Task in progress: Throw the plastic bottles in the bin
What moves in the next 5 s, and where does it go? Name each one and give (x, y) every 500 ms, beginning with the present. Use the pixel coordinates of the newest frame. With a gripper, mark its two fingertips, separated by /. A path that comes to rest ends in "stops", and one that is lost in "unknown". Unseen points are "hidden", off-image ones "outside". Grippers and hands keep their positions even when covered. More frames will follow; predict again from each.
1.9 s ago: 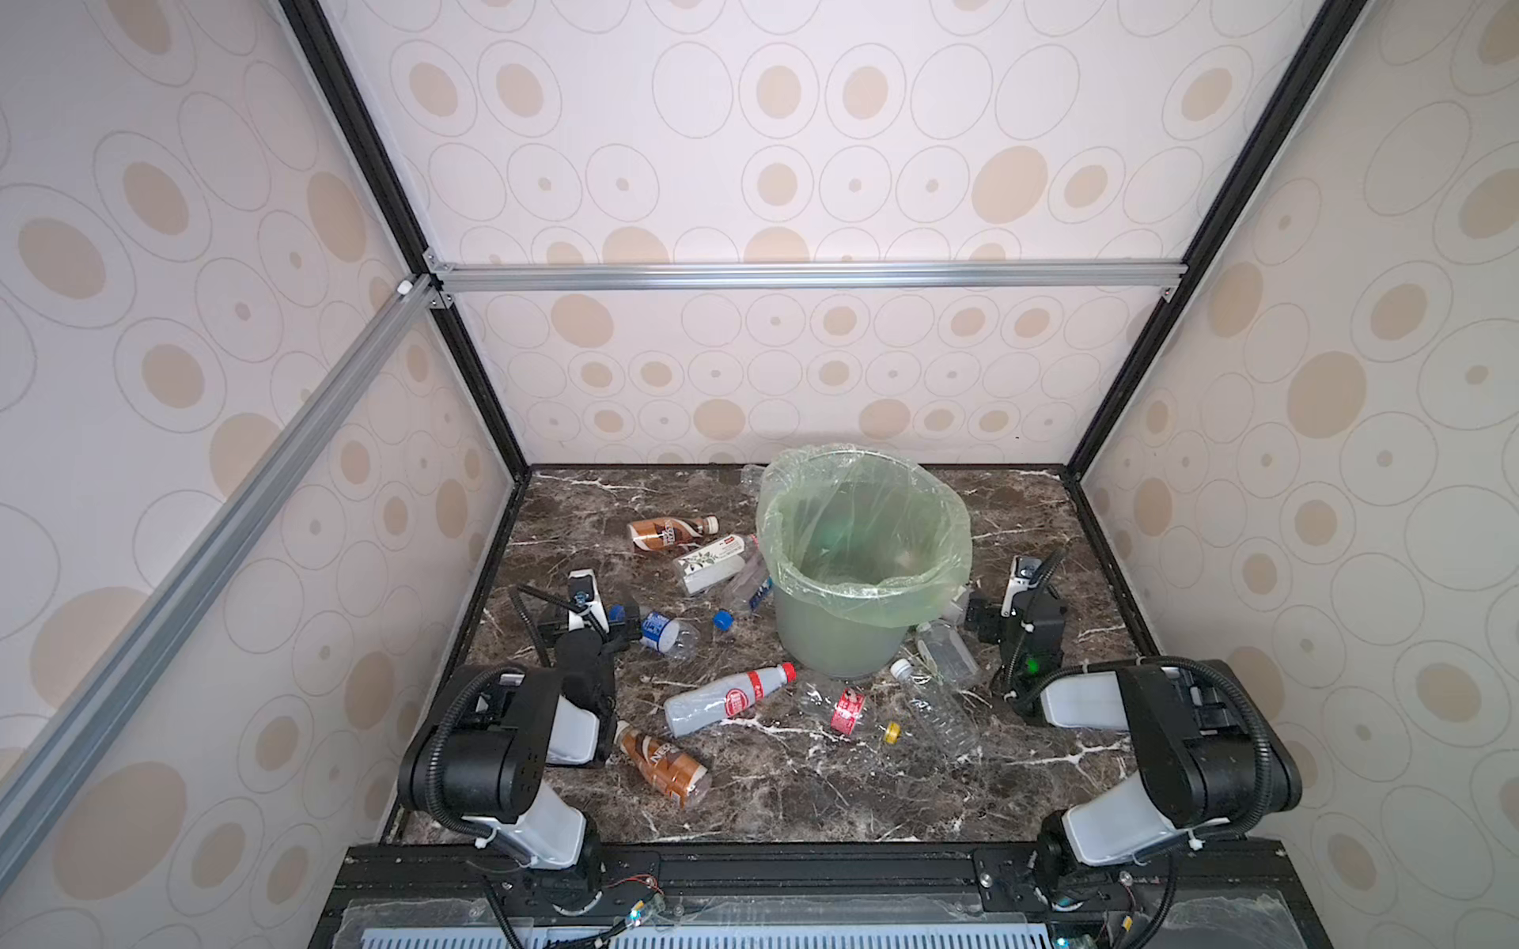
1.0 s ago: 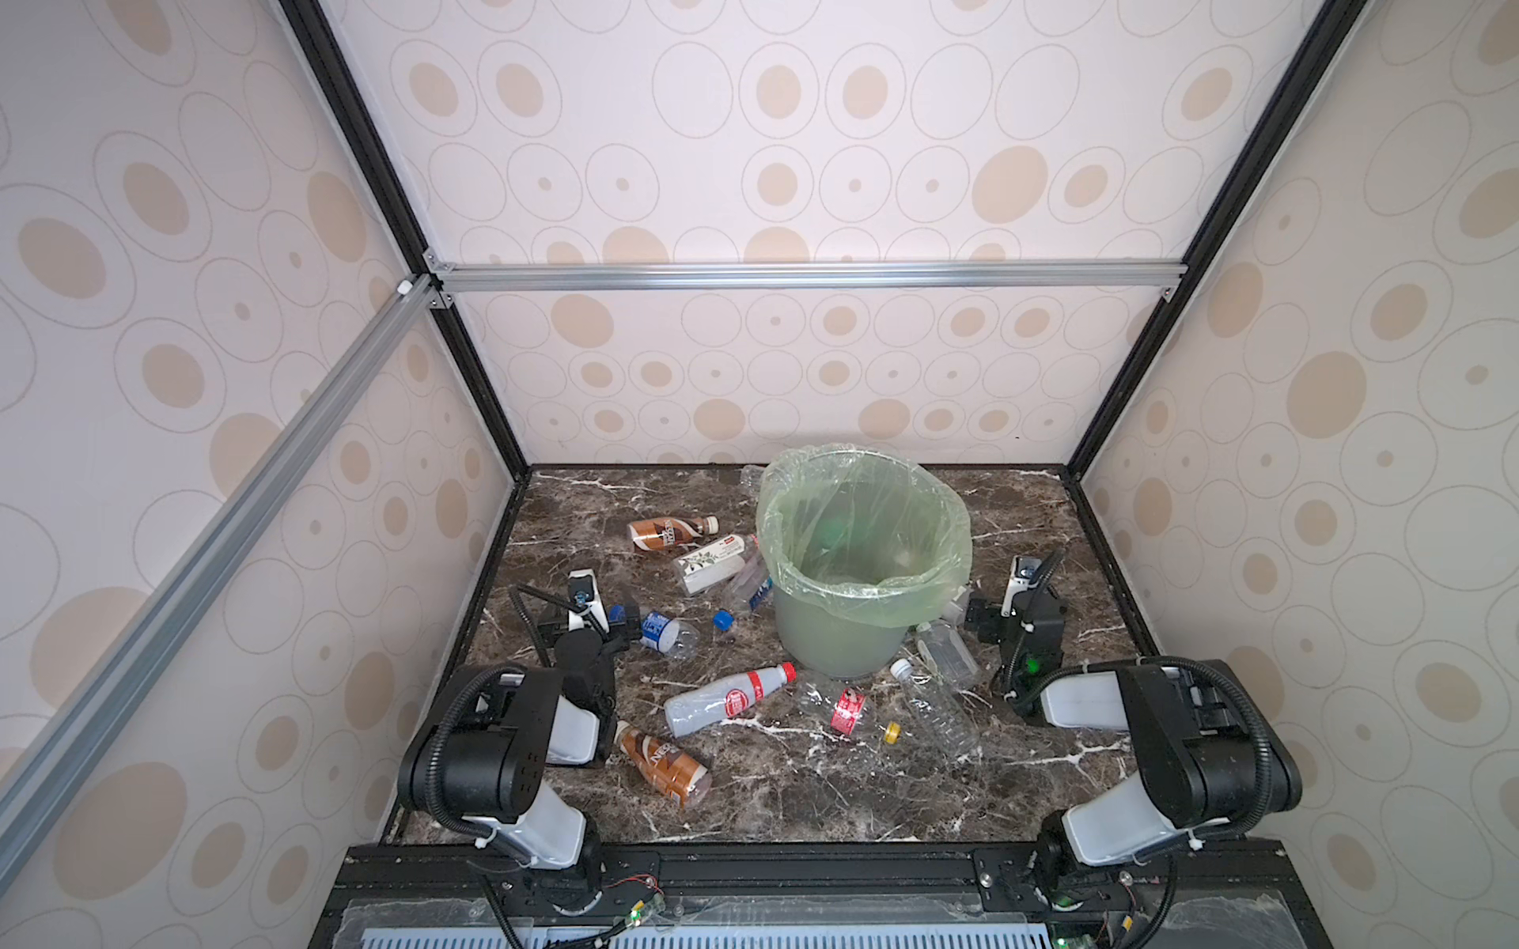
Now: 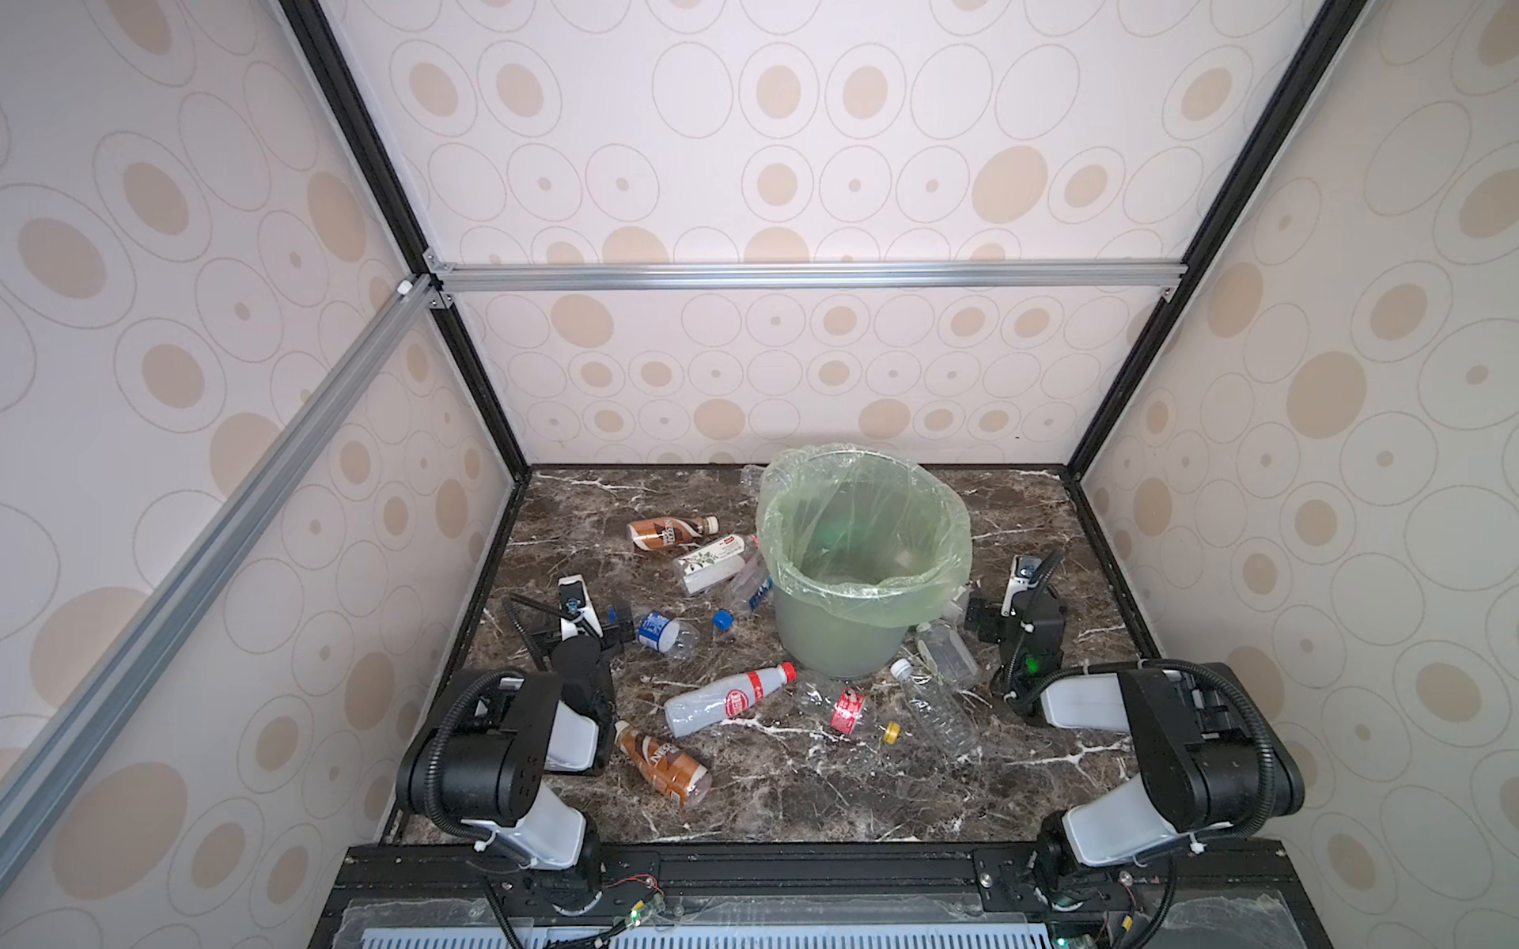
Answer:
red-label bottle with yellow cap: (843, 712) (843, 712) (843, 712) (843, 712) (843, 712) (843, 712) (843, 712) (843, 712) (843, 712) (841, 727) (846, 749)
robot's left gripper: (549, 603)/(612, 591) (550, 600)/(612, 587) (530, 581)/(594, 559) (559, 534)/(622, 514) (603, 481)/(667, 471) (690, 447)/(753, 450) (740, 463)/(791, 471) (761, 480)/(796, 488) (770, 493)/(787, 498) (780, 496)/(786, 498) (785, 489)/(790, 491)
robot's right gripper: (983, 589)/(1044, 596) (984, 587)/(1045, 594) (1010, 583)/(1072, 599) (1032, 549)/(1096, 571) (1032, 485)/(1100, 505) (954, 480)/(1006, 488) (929, 496)/(965, 497) (921, 504)/(950, 504) stops

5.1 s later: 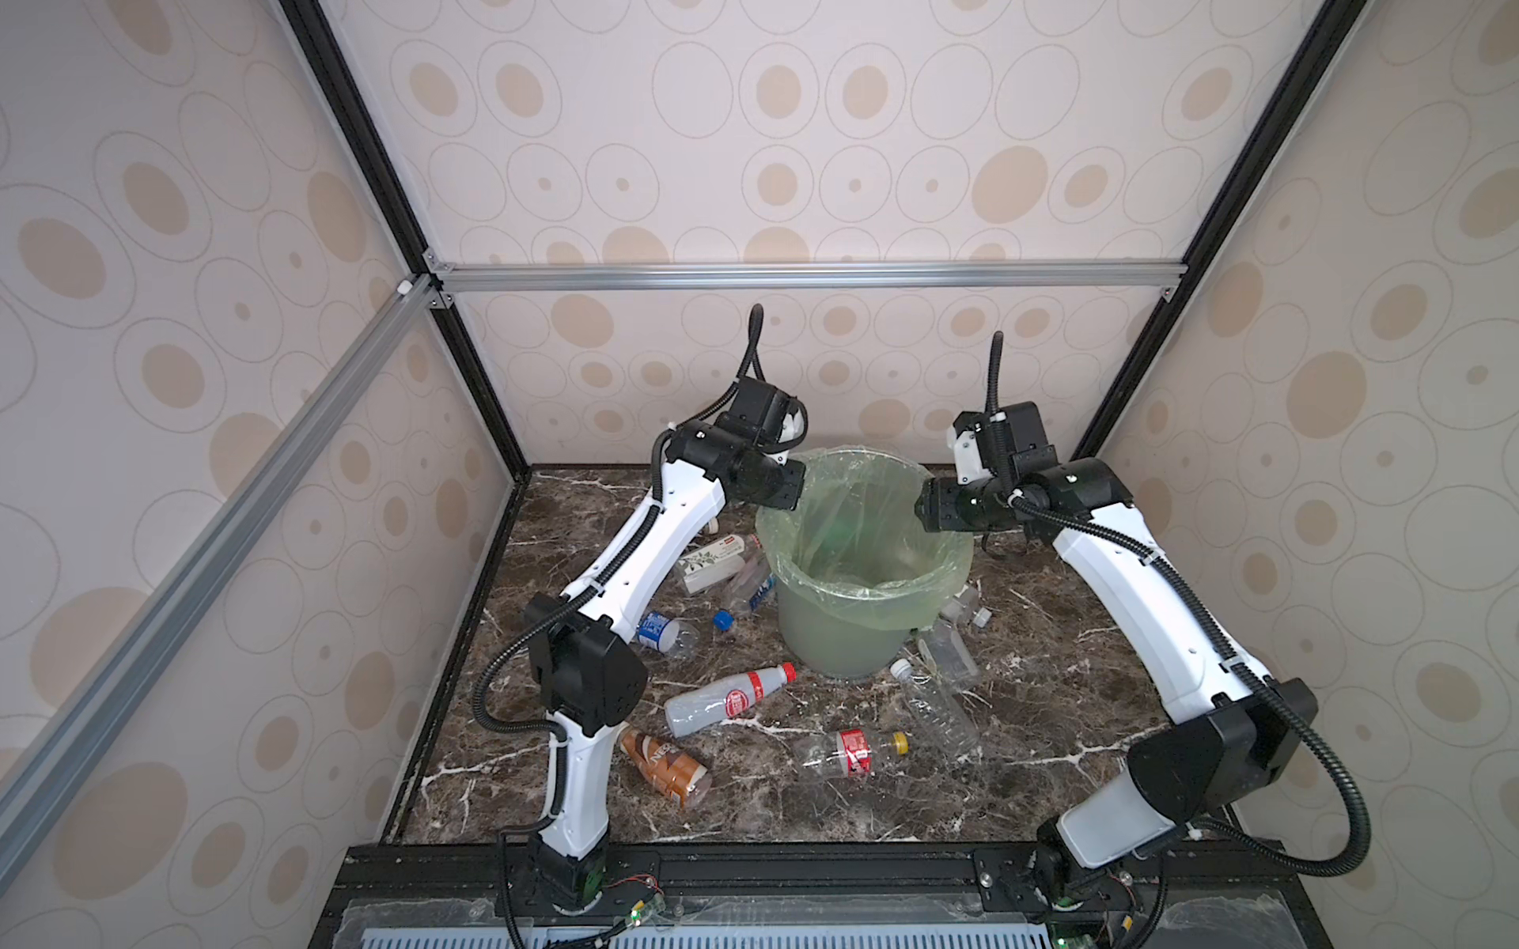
green bin with plastic liner: (862, 560) (862, 560) (862, 560) (860, 556) (854, 548) (858, 543) (864, 532) (864, 524) (835, 484) (722, 410) (625, 423)
robot's left gripper: (785, 489)/(790, 490) (784, 489)/(790, 491) (784, 489)/(789, 490) (782, 488)/(788, 489) (778, 480)/(783, 481) (783, 479)/(789, 479) (786, 464)/(792, 465) (783, 460)/(789, 461) (746, 431)/(751, 431) (621, 386)/(627, 384) (506, 414)/(512, 410)
robot's right gripper: (915, 505)/(955, 505) (914, 506)/(955, 507) (913, 505)/(954, 505) (910, 503)/(951, 504) (910, 503)/(950, 504) (911, 497)/(950, 499) (919, 495)/(953, 497) (918, 460)/(971, 463) (930, 440)/(993, 444) (924, 447)/(986, 450) (872, 474)/(925, 471)

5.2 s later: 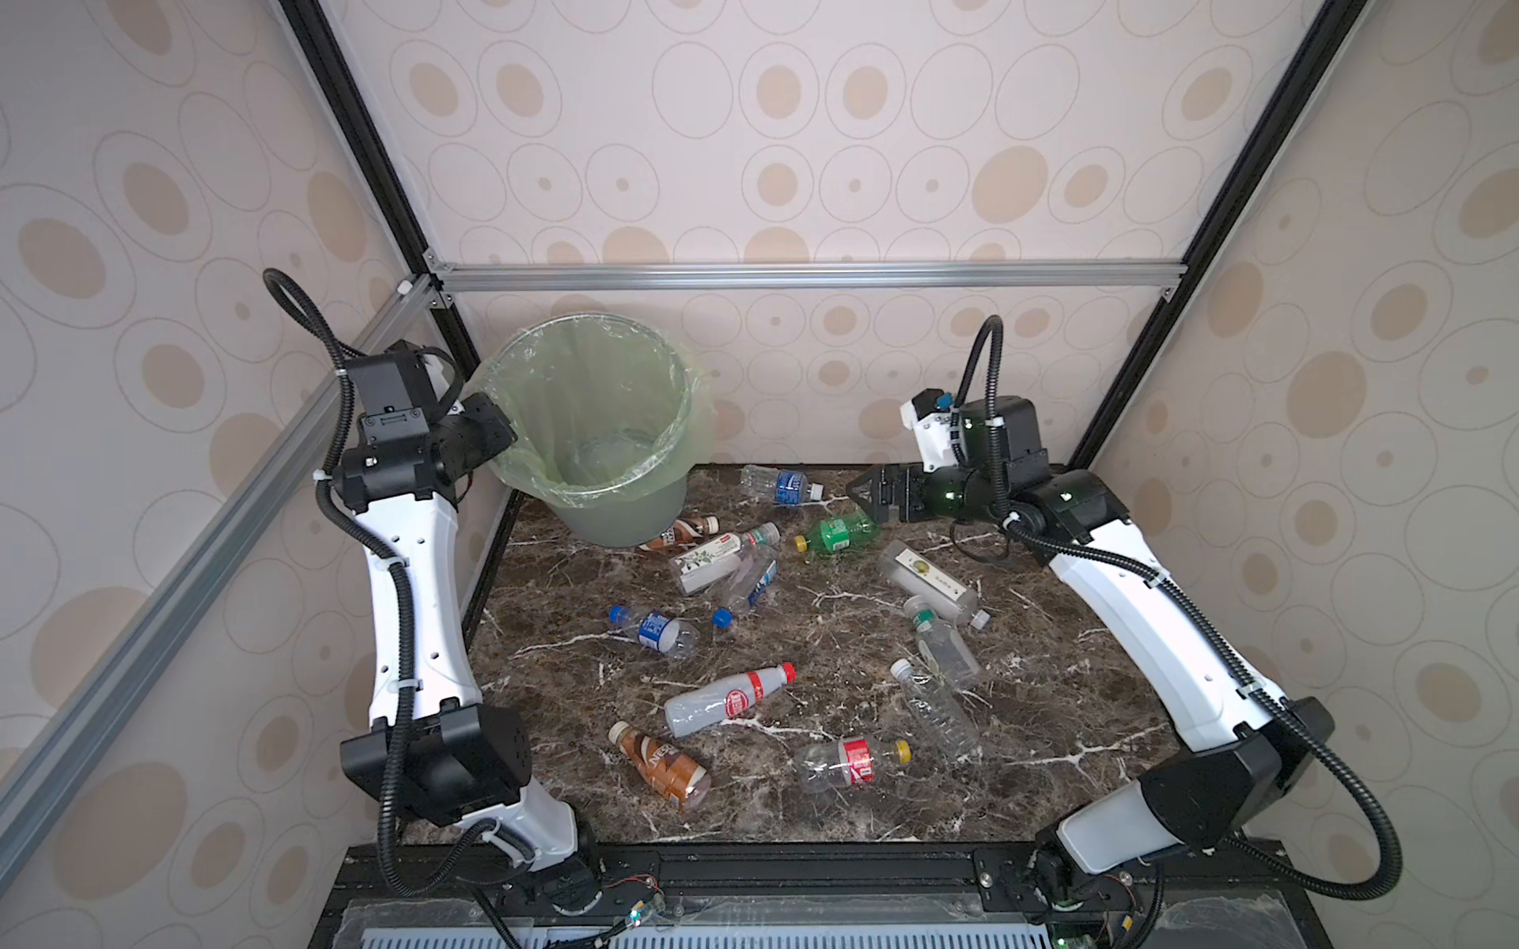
green bin with plastic liner: (593, 427) (562, 438) (552, 451) (551, 465) (554, 478) (559, 489) (564, 491) stops
brown coffee bottle: (669, 534) (669, 534) (669, 534) (669, 534) (669, 534) (673, 534) (682, 533) (691, 531) stops
robot's left gripper: (492, 424)/(497, 420) (459, 447)/(464, 443) (446, 460)/(452, 456) (443, 469)/(449, 465) (450, 482)/(456, 478) (458, 492)/(464, 488) (464, 487)/(470, 484) (473, 486)/(478, 482) (475, 487)/(484, 481) (470, 489)/(492, 475) (476, 480)/(495, 467)
robot's right gripper: (847, 486)/(898, 480) (823, 499)/(873, 489) (806, 509)/(855, 498) (796, 516)/(845, 502) (783, 525)/(832, 509) stops

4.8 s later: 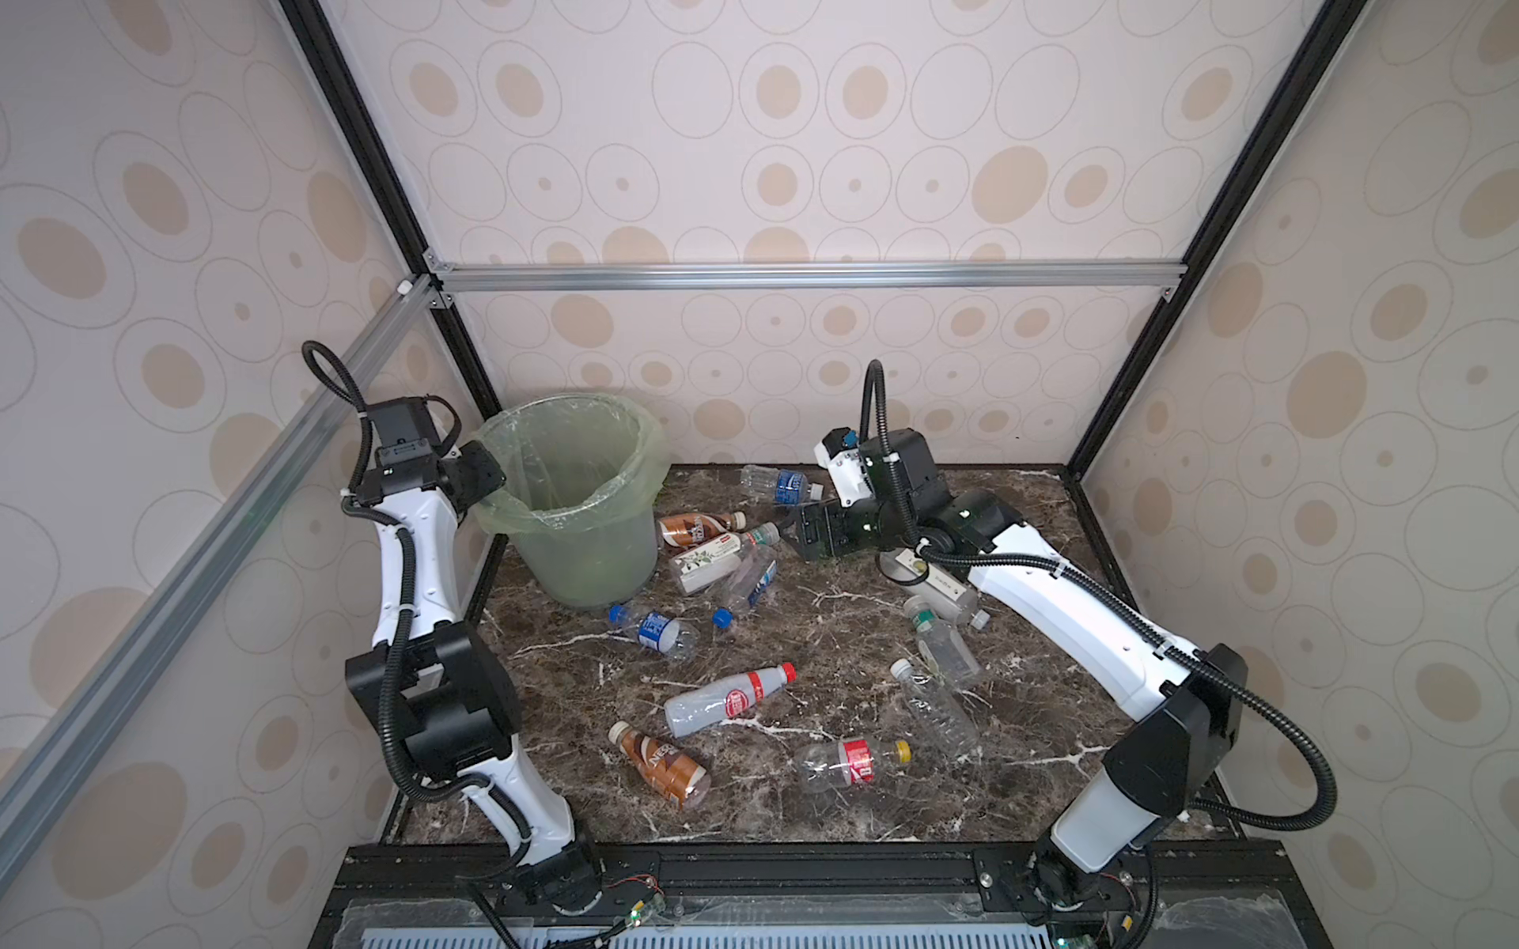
green bin with plastic liner: (572, 496) (581, 491) (598, 489) (615, 484) stops
brown coffee bottle: (698, 531) (705, 527) (717, 522) stops
robot's left gripper: (474, 482)/(493, 469) (489, 475)/(506, 463) (508, 468)/(525, 457) (523, 465)/(543, 453) (499, 462)/(552, 431) (484, 453)/(541, 422) (475, 478)/(530, 446) (464, 488)/(513, 451) (473, 488)/(515, 449) (481, 473)/(517, 434) (479, 469)/(514, 428)

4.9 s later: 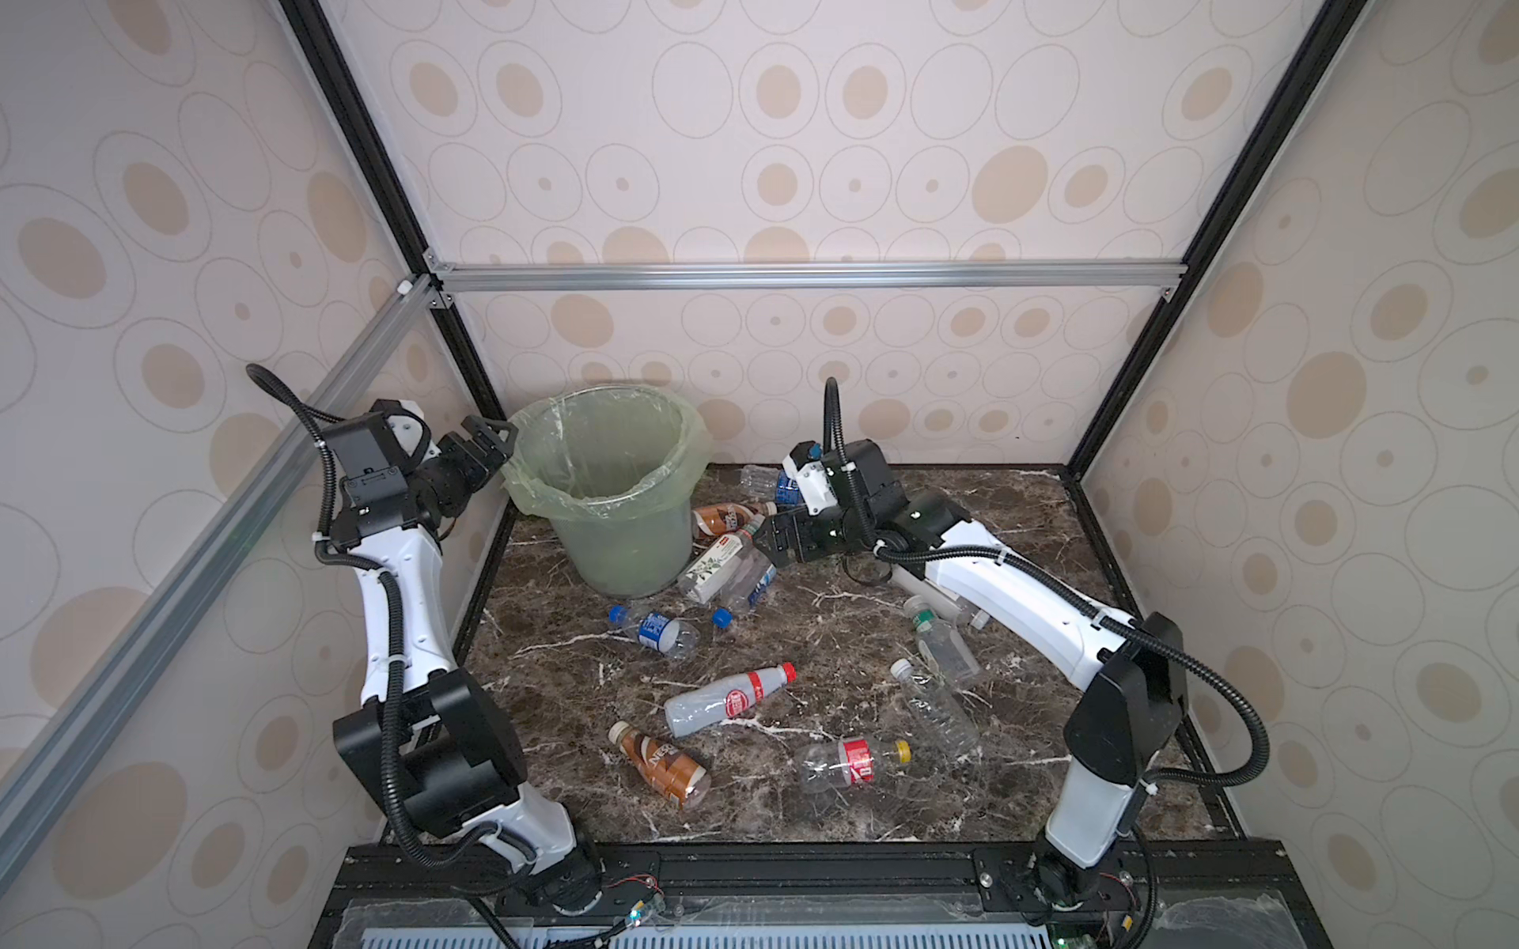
clear bottle with green label: (945, 648) (945, 648) (945, 648) (945, 648) (945, 648) (945, 648) (945, 648) (943, 643) (940, 638) (915, 594) (891, 551)
robot's left gripper: (476, 471)/(511, 429) (481, 456)/(528, 419) (513, 420)/(581, 400) (640, 403)/(714, 410) (795, 448)/(856, 485) (810, 458)/(865, 496) (817, 519)/(871, 552) (820, 518)/(875, 548) (814, 523)/(871, 544) (812, 507)/(867, 509) (849, 473)/(892, 463)
robot's right gripper: (751, 537)/(799, 522) (753, 536)/(802, 520) (773, 530)/(825, 512) (826, 535)/(883, 519) (913, 550)/(974, 548) (934, 606)/(993, 612) (928, 645)/(975, 651) (924, 652)/(964, 653) (923, 643)/(953, 643) (895, 597)/(924, 594) (876, 543)/(904, 538)

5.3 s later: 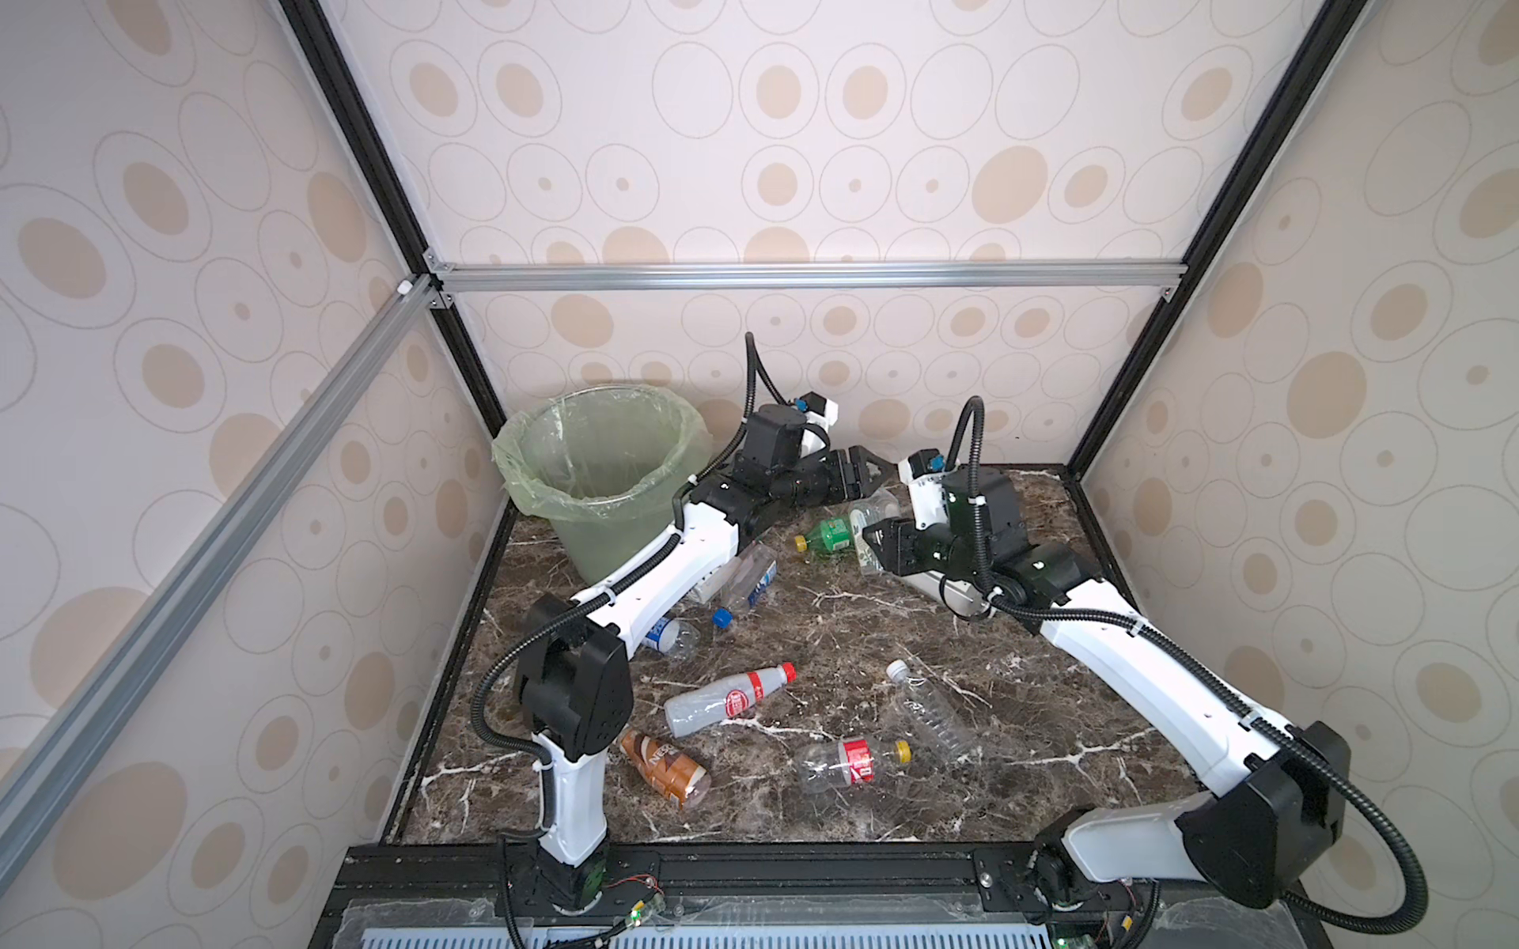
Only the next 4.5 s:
clear bottle with green label: (876, 524) (871, 517) (819, 451) (678, 374) (624, 387) hidden hidden hidden hidden hidden
robot's left gripper: (855, 477)/(890, 468) (863, 470)/(882, 465) (806, 393)/(829, 390) (666, 325)/(696, 324) (569, 294)/(607, 294) (571, 361)/(645, 358) (667, 368)/(739, 371) (785, 504)/(845, 516) (814, 564)/(868, 572) (812, 573)/(865, 580)
robot's right gripper: (864, 530)/(891, 525) (853, 529)/(890, 521) (847, 510)/(902, 496) (761, 497)/(815, 465) (745, 495)/(798, 462) (748, 502)/(800, 470) (785, 509)/(842, 482) (876, 626)/(935, 612) (903, 701)/(961, 695) (904, 719)/(948, 715)

